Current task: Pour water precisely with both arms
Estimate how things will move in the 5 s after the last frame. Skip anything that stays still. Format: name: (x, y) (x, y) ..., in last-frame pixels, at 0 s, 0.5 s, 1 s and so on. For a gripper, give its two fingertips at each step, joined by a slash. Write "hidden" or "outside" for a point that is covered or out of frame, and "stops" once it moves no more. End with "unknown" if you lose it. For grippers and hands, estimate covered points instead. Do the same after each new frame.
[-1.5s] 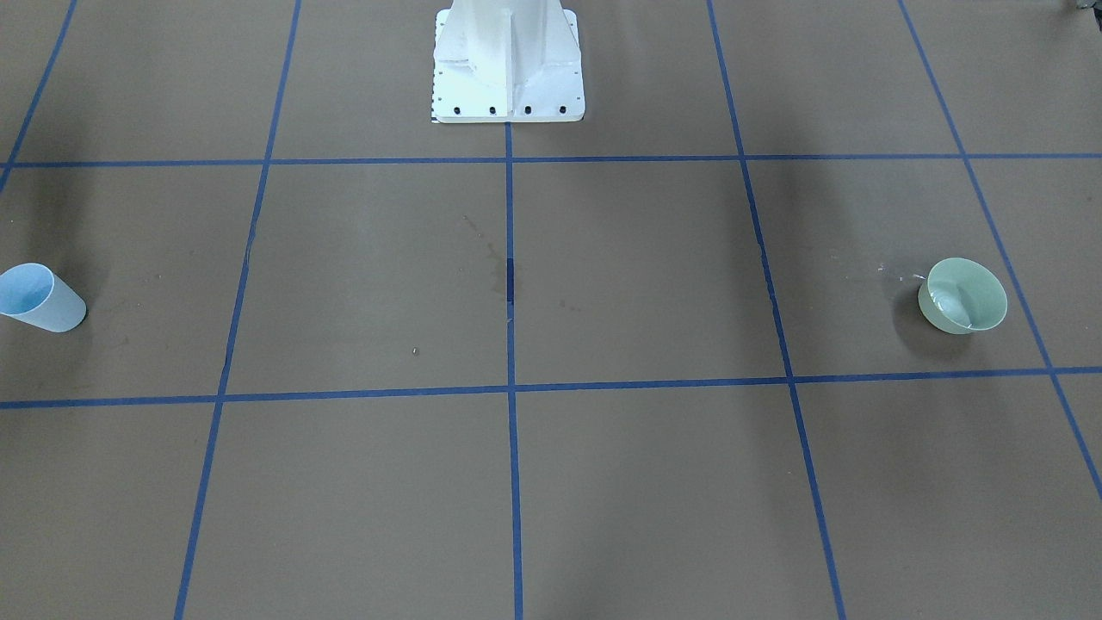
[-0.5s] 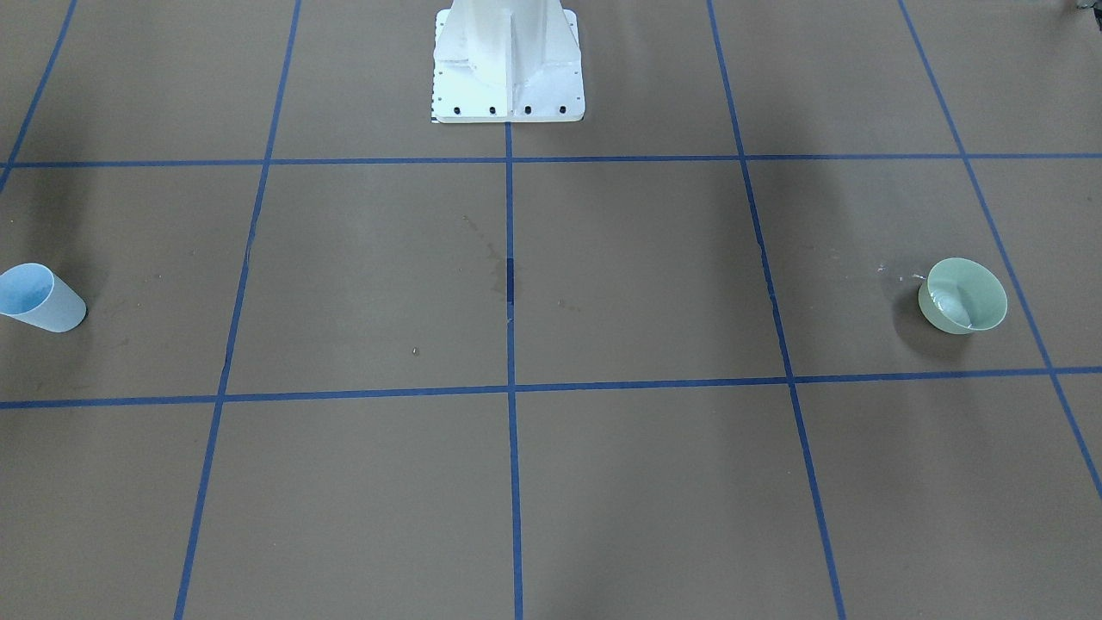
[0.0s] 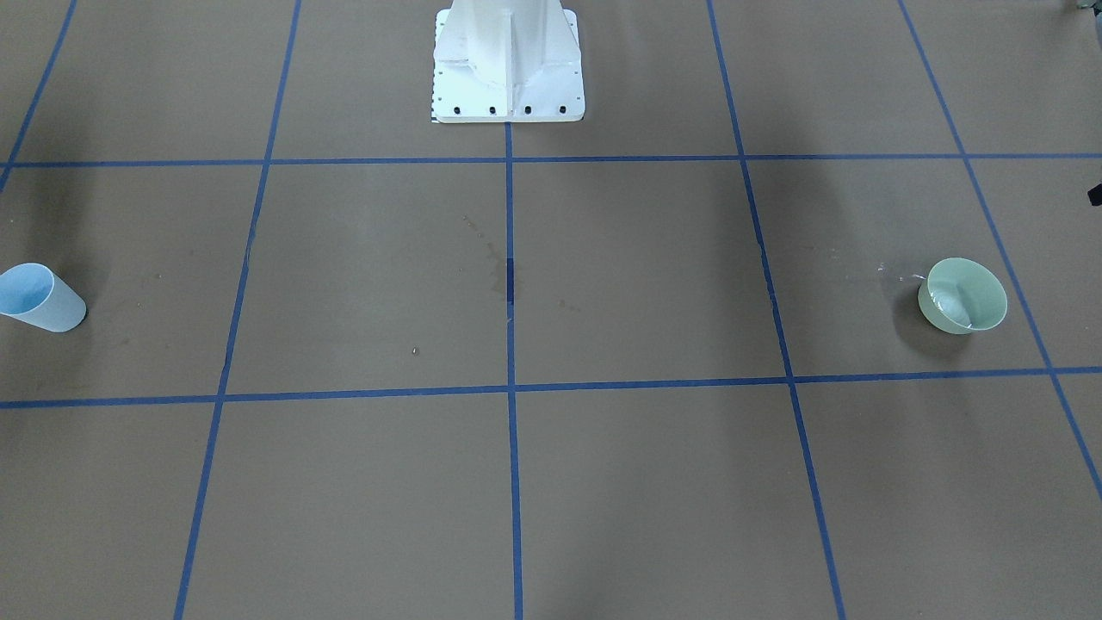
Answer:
pale green bowl: (962, 296) (962, 296) (962, 296) (948, 304) (920, 318) (815, 310) (661, 289) (526, 270) (499, 270) stops
robot's left gripper: outside/(1080, 209) (1073, 283)/(1016, 278) (1032, 303)/(978, 300) (1005, 307)/(969, 305) (962, 319)/(961, 319) (821, 324)/(820, 324) (608, 288)/(607, 288) (542, 266)/(541, 266) (535, 267)/(531, 267) (559, 271)/(519, 273) (567, 277)/(522, 279)

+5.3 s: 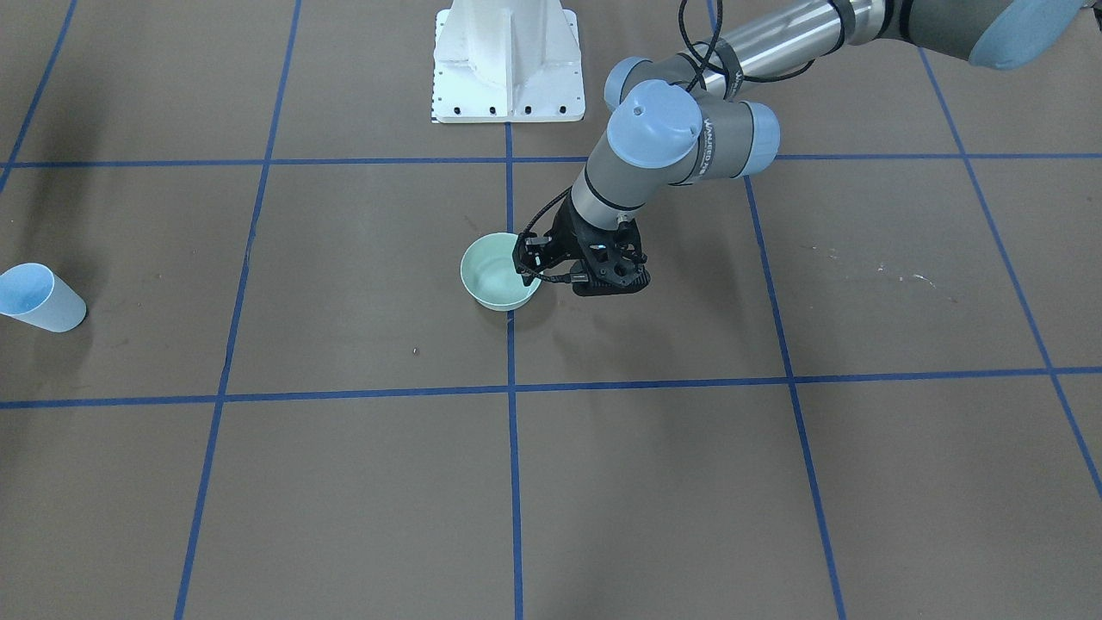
robot's left gripper: (573, 284)/(528, 286) (579, 290)/(534, 293) (585, 295)/(540, 299) stops
robot's right gripper: outside (2, 223)/outside (44, 243)/outside (55, 253)/outside (68, 268)/(4, 295) (72, 280)/(7, 307) (77, 285)/(11, 314) (78, 287)/(12, 315) (72, 288)/(6, 316) (68, 290)/(1, 317) (76, 291)/(11, 319)

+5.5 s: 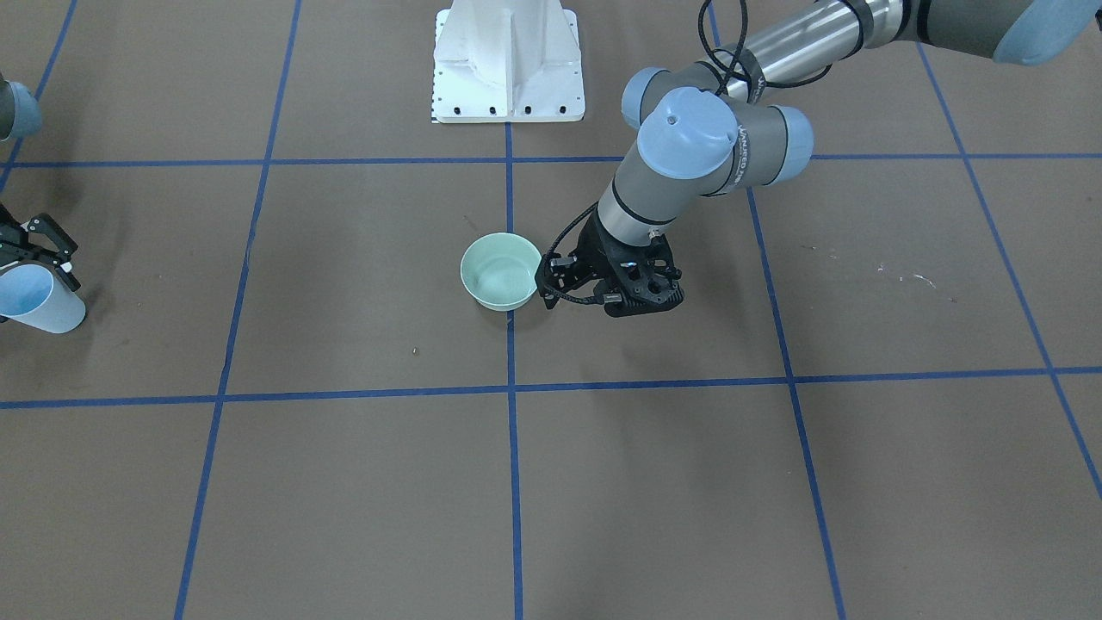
light blue cup: (38, 300) (38, 300) (44, 302) (62, 308) (79, 314) (162, 326) (280, 304) (350, 276) (398, 251) (437, 230) (448, 227)
robot's left gripper: (593, 299)/(547, 304) (596, 299)/(550, 304) (598, 299)/(552, 304) (600, 299)/(553, 304) (605, 298)/(558, 303) (646, 306)/(598, 311) (720, 309)/(673, 312) (763, 314)/(711, 317) (812, 317)/(759, 317) (829, 316)/(776, 316) (839, 316)/(785, 316)
robot's right gripper: (76, 290)/(12, 319) (78, 293)/(14, 321) (77, 297)/(19, 322) (79, 300)/(32, 322) (112, 311)/(64, 335) (194, 327)/(141, 352) (318, 311)/(269, 336) (408, 262)/(366, 285) (444, 236)/(405, 257) (448, 225)/(411, 246) (457, 216)/(424, 238)

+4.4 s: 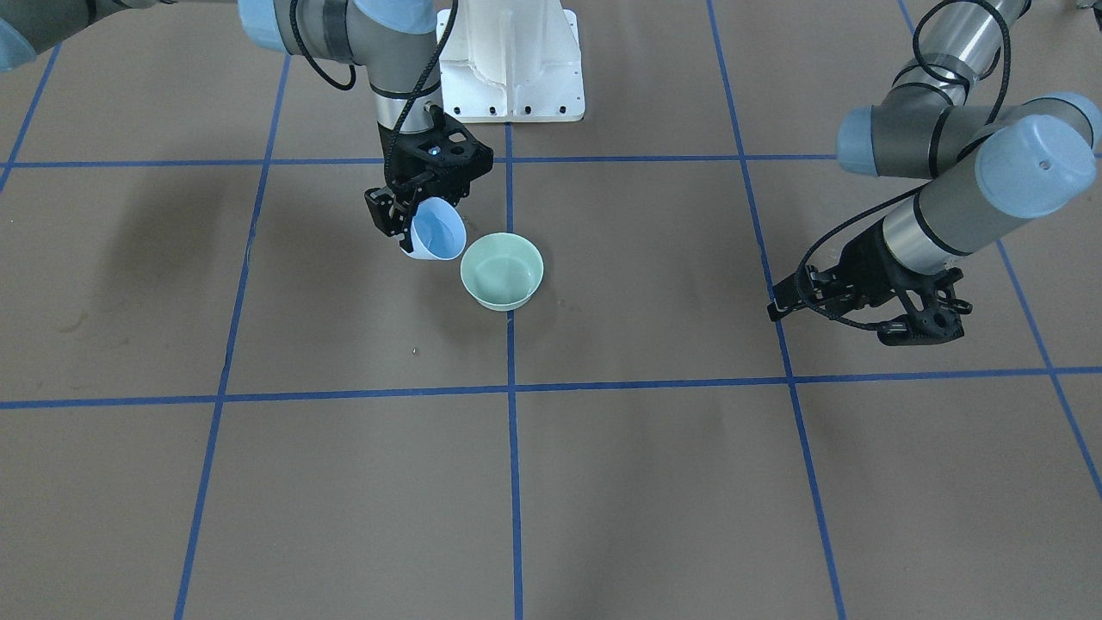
light blue cup: (434, 231) (445, 228) (453, 227) (455, 229) (456, 235) (456, 234) (456, 231) (456, 227) (453, 212) (428, 209) (403, 205)
robot's left gripper: (826, 316)/(772, 316) (837, 316)/(783, 316) (841, 316)/(788, 316) stops
robot's right gripper: (447, 227)/(410, 248) (454, 217)/(420, 238) (464, 222)/(434, 243) (463, 222)/(436, 245) (462, 226)/(439, 249) (457, 225)/(436, 247) (450, 224)/(432, 246) (462, 220)/(442, 242) (464, 208)/(436, 228) (454, 209)/(414, 228) (377, 220)/(329, 239)

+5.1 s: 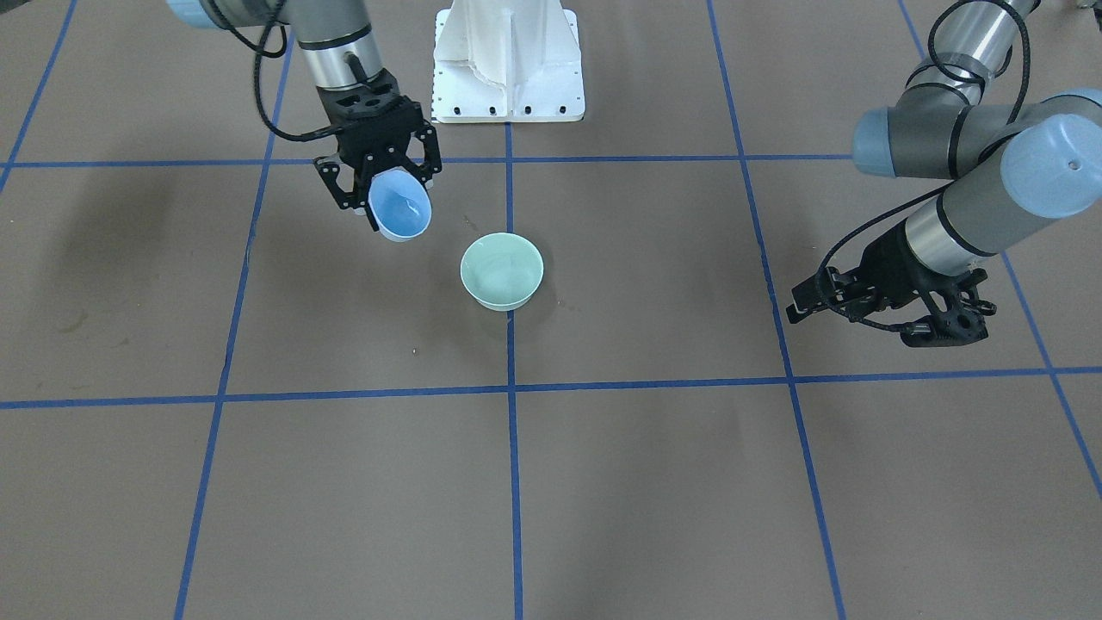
light blue cup: (399, 205) (268, 228) (136, 251) (37, 270) (32, 277) (33, 284) (44, 294) (53, 303) stops
robot's right gripper: (359, 223)/(310, 243) (213, 259)/(164, 278) (117, 280)/(67, 298) (66, 272)/(16, 289) (63, 280)/(12, 297) (81, 300)/(33, 318) (86, 304)/(38, 321) (90, 304)/(42, 322) (95, 298)/(34, 320) (91, 284)/(28, 309) (64, 249)/(2, 276)

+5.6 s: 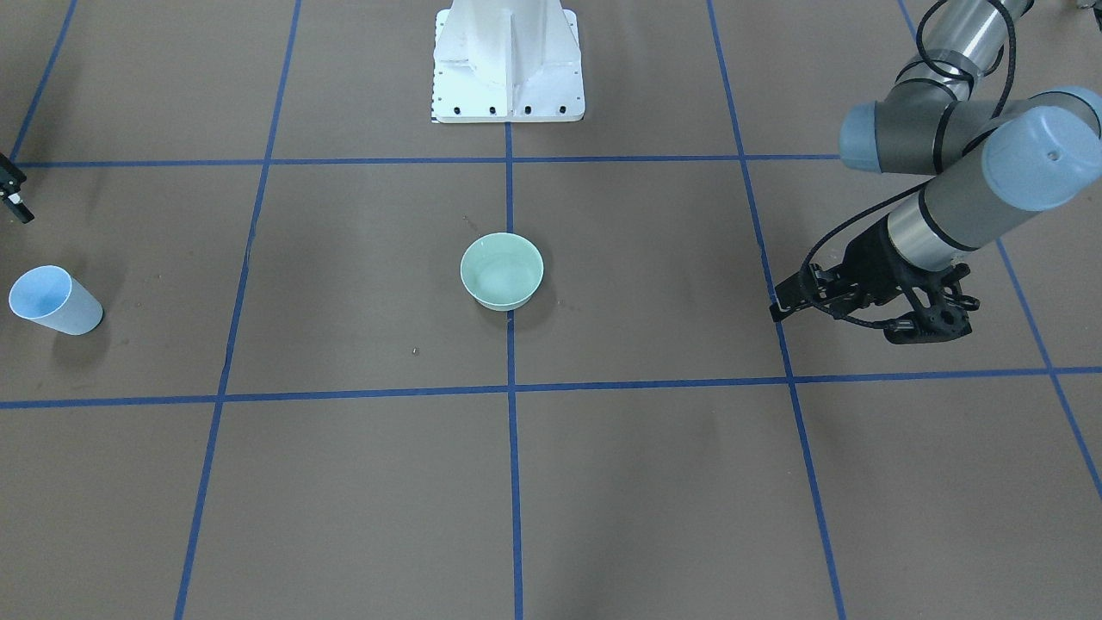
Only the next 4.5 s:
pale green bowl: (501, 272) (501, 272) (501, 272) (501, 272) (501, 272) (503, 275) (504, 277) (657, 272) (801, 270) (890, 274)
robot's left gripper: (829, 316)/(773, 317) (739, 307)/(682, 311) (636, 281)/(578, 286) (570, 258)/(513, 262) (557, 261)/(509, 265) (538, 264)/(525, 265) (549, 274)/(547, 274) (685, 274)/(683, 274) (840, 274)/(838, 274) (938, 279)/(936, 279)
robot's right gripper: (28, 223)/outside outside outside outside outside outside outside outside outside outside

